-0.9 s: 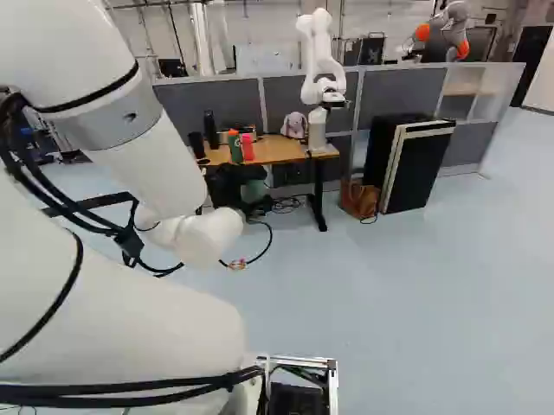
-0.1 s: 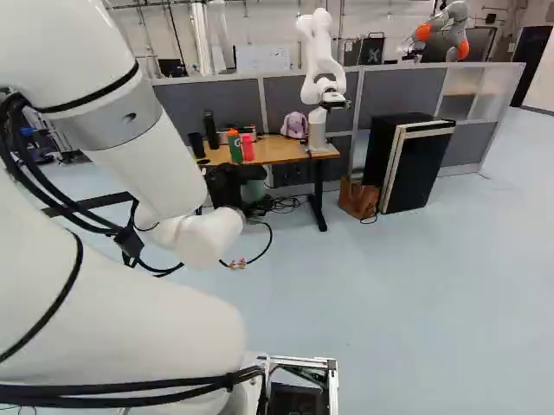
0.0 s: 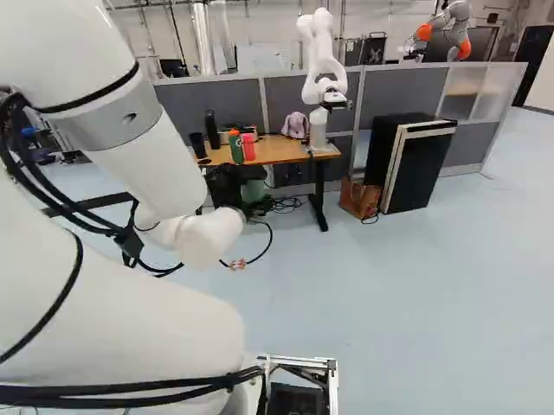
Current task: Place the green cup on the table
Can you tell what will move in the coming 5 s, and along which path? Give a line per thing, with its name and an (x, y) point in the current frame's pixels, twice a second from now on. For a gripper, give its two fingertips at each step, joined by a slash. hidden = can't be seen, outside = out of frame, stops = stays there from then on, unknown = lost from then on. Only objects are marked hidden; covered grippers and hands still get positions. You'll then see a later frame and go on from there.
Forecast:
green cup: (253, 186) (253, 186) (253, 186) (253, 185) (255, 179) (257, 168) (261, 160) (265, 159) (269, 158) (272, 163) (274, 168)
left gripper: (263, 173)/(270, 201) (263, 173)/(270, 201) (263, 173)/(270, 201) (263, 172)/(270, 201) (265, 166)/(271, 195) (267, 154)/(273, 181) (269, 147)/(275, 172) (272, 147)/(278, 170) (275, 146)/(281, 167) (278, 151)/(282, 170) (279, 156)/(284, 175)
right gripper: (331, 112)/(349, 109) (338, 117)/(358, 114) (350, 127)/(375, 124) (362, 144)/(392, 139) (373, 162)/(408, 156) stops

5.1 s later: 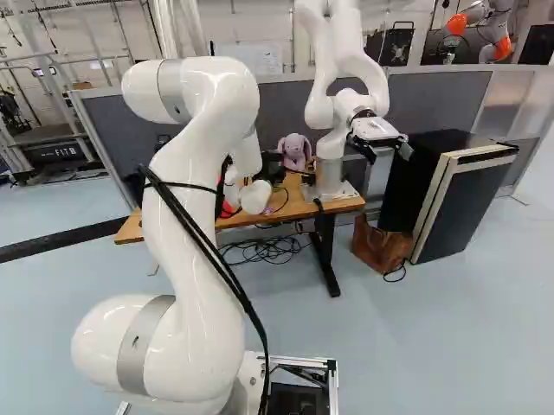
left gripper: (280, 157)/(284, 176) (280, 158)/(286, 177) (280, 159)/(289, 178) (278, 160)/(289, 180) (275, 161)/(287, 182) (274, 161)/(286, 183) (272, 160)/(285, 183) (270, 159)/(284, 184) (269, 159)/(283, 188) (266, 164)/(282, 195) (263, 169)/(281, 201)

